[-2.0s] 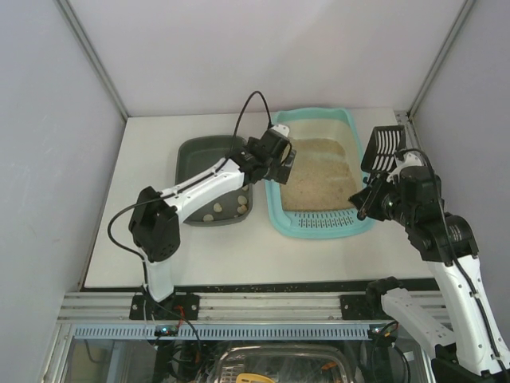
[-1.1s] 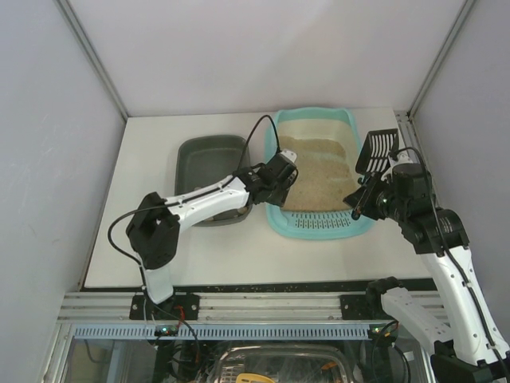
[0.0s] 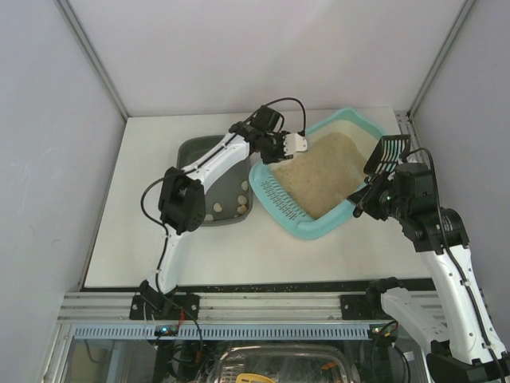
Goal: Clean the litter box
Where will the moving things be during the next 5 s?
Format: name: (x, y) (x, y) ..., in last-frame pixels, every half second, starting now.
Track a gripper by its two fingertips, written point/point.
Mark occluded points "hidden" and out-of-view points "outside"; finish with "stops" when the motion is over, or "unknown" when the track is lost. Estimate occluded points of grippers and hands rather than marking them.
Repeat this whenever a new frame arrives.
turquoise litter box: (323, 173) (322, 205) stops
black slotted scoop: (383, 164) (379, 172) (358, 187) (343, 188) (332, 188) (308, 194) (298, 200) (297, 200) (297, 191) (305, 184) (307, 184)
beige litter clump: hidden (281, 207) (289, 196) (289, 196) (289, 196) hidden hidden hidden hidden hidden hidden
robot's left gripper: (279, 154)/(280, 163) (291, 164)/(287, 173) (308, 152)/(307, 158) (298, 117)/(302, 144) (209, 86)/(234, 96) (190, 94)/(216, 96) (187, 105)/(212, 109) (187, 101)/(212, 106) (188, 101)/(214, 107) stops
robot's right gripper: (351, 198)/(353, 199) (349, 205)/(352, 207) (332, 219)/(334, 220) (315, 203)/(316, 206) (303, 197)/(304, 200) (277, 201)/(278, 204) (270, 205)/(270, 208) (272, 198)/(272, 201) (274, 189)/(274, 191) (283, 181)/(283, 184) (284, 188)/(284, 191)

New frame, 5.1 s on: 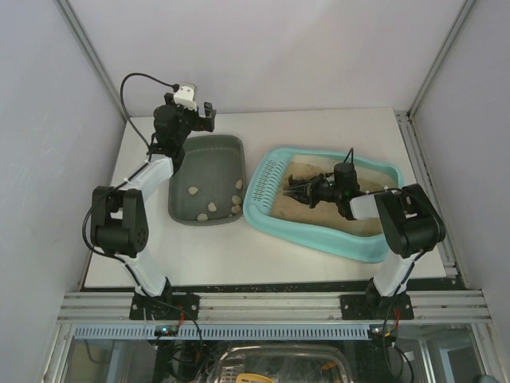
black slotted scoop: (308, 184) (308, 185) (310, 187) (312, 189) (314, 190) (318, 188) (317, 178) (323, 173) (327, 172) (327, 176) (324, 179)
beige litter clump: hidden hidden (304, 180) (305, 182) (306, 181) (309, 177) (307, 169) (313, 169) (317, 173) (317, 179) (313, 182)
robot's left gripper: (189, 104)/(214, 110) (194, 107)/(219, 113) (200, 112)/(225, 118) (200, 117)/(225, 123) (198, 116)/(223, 123) (193, 122)/(219, 130) (182, 129)/(210, 134) (165, 117)/(194, 116) (168, 128)/(197, 129) (172, 130)/(200, 132) (179, 138)/(206, 141)
robot's right gripper: (285, 188)/(285, 191) (288, 196)/(289, 198) (292, 209)/(293, 211) (297, 210)/(297, 212) (303, 217)/(304, 219) (308, 222)/(309, 223) (304, 214)/(305, 214) (308, 207)/(309, 207) (312, 206)/(313, 206) (311, 214)/(312, 214) (303, 220)/(304, 220)

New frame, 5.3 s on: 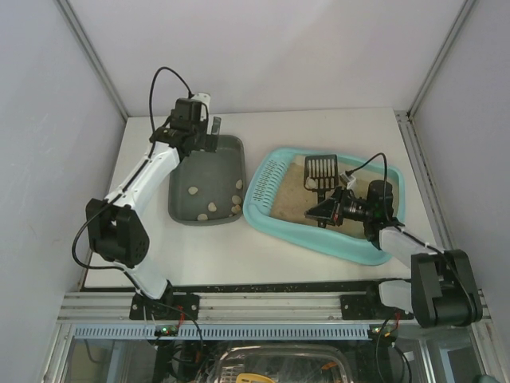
black slotted scoop: (321, 180) (318, 178) (317, 179) (325, 184) (327, 186) (324, 187) (312, 176) (275, 144) (226, 156) (209, 183) (226, 150)
beige litter clump: (311, 184) (308, 180) (305, 181) (314, 184) (316, 183) (316, 176) (302, 171) (273, 137) hidden (189, 214) (184, 215)
robot's left gripper: (183, 138)/(211, 143) (193, 143)/(219, 150) (190, 150)/(216, 159) (189, 165)/(215, 176) (189, 166)/(215, 177) (189, 171)/(214, 183) (180, 172)/(207, 179) (162, 181)/(185, 174) (142, 190)/(166, 179) (132, 191)/(157, 179) (144, 169)/(173, 169)
robot's right gripper: (306, 212)/(306, 213) (304, 201)/(304, 203) (305, 205)/(305, 206) (301, 216)/(301, 218) (302, 215)/(302, 216) (303, 212)/(303, 214) (292, 209)/(292, 211) (253, 182)/(255, 183) (218, 188)/(221, 188) (233, 213)/(236, 211) (240, 192)/(243, 191)

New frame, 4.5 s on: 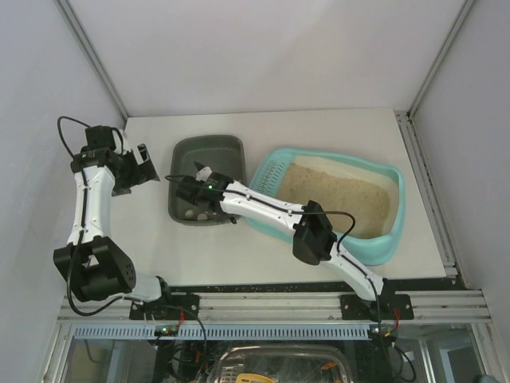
turquoise litter box: (324, 205) (324, 205) (324, 205) (324, 205) (327, 211) (329, 208) (331, 201) (335, 202) stops
black slotted scoop: (209, 185) (227, 148) (355, 154) (384, 172) (384, 183) (373, 202) (357, 200) (323, 200) (303, 199) (309, 186) (329, 174)
robot's left gripper: (131, 190)/(157, 179) (148, 168)/(177, 169) (252, 192)/(260, 221) (296, 215)/(292, 241) (287, 231)/(287, 231) (281, 211)/(280, 211) (281, 197)/(280, 198) (282, 193)/(281, 194) (297, 161)/(281, 182) (299, 135)/(291, 161) (267, 102)/(281, 122)
robot's right gripper: (234, 213)/(236, 211) (242, 188)/(244, 187) (334, 193)/(336, 194) (354, 212)/(356, 214) (358, 214)/(360, 215) (348, 235)/(350, 237) (343, 227)/(344, 229) (312, 233)/(314, 234) (286, 230)/(288, 231) (304, 215)/(306, 216) (325, 205)/(327, 206)

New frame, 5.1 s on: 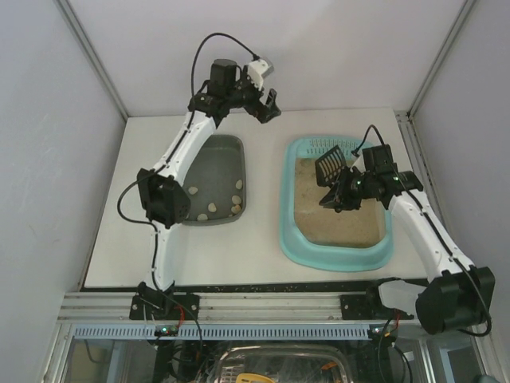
black slotted scoop: (332, 172) (323, 181) (320, 192) (320, 191) (316, 185) (311, 176) (309, 174) (307, 173) (305, 174) (309, 177) (325, 183)
beige litter clump: (306, 163) (306, 163) (306, 163) (306, 163) (306, 163) (304, 163) (302, 162) (300, 161) (297, 163) (300, 166) (317, 172)
robot's left gripper: (265, 97)/(281, 113) (281, 120)/(294, 119) (291, 117)/(302, 113) (291, 127)/(302, 122) (294, 129)/(304, 124) (294, 129)/(304, 124) (294, 131)/(304, 127) (294, 133)/(303, 129) (293, 133)/(303, 129) (292, 134)/(302, 129) (288, 135)/(300, 133)
robot's right gripper: (322, 203)/(324, 204) (308, 199)/(310, 201) (301, 206)/(303, 208) (300, 209)/(301, 211) (292, 201)/(293, 203) (287, 191)/(288, 193) (282, 185)/(283, 187) (282, 189)/(282, 190) (282, 195)/(283, 197) (292, 201)/(293, 203) (308, 212)/(309, 214)

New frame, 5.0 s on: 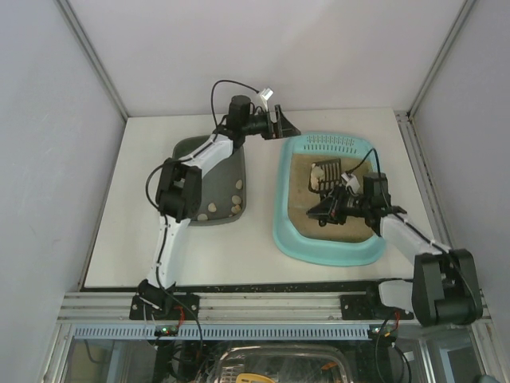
black slotted scoop: (325, 183) (343, 177) (339, 180) (331, 186) (330, 182) (336, 179) (339, 169) (304, 156) (240, 158) (226, 168) (218, 177)
beige litter clump: (317, 172) (336, 168) (328, 181) (320, 187) (325, 177) (326, 170) (330, 159) (291, 150) (229, 156) hidden hidden
robot's left gripper: (288, 135)/(300, 133) (259, 148)/(275, 153) (234, 160)/(252, 170) (202, 137)/(226, 148) (181, 165)/(206, 178) (176, 177)/(201, 191) (177, 177)/(203, 189) (142, 167)/(169, 163) (128, 173)/(153, 161) (115, 168)/(141, 156) (123, 186)/(148, 173)
robot's right gripper: (308, 212)/(309, 213) (317, 210)/(317, 210) (318, 210)/(318, 211) (312, 214)/(312, 216) (318, 202)/(317, 204) (313, 205)/(313, 207) (316, 201)/(317, 203) (287, 200)/(288, 200) (234, 201)/(236, 201) (241, 217)/(243, 216) (244, 203)/(246, 202)

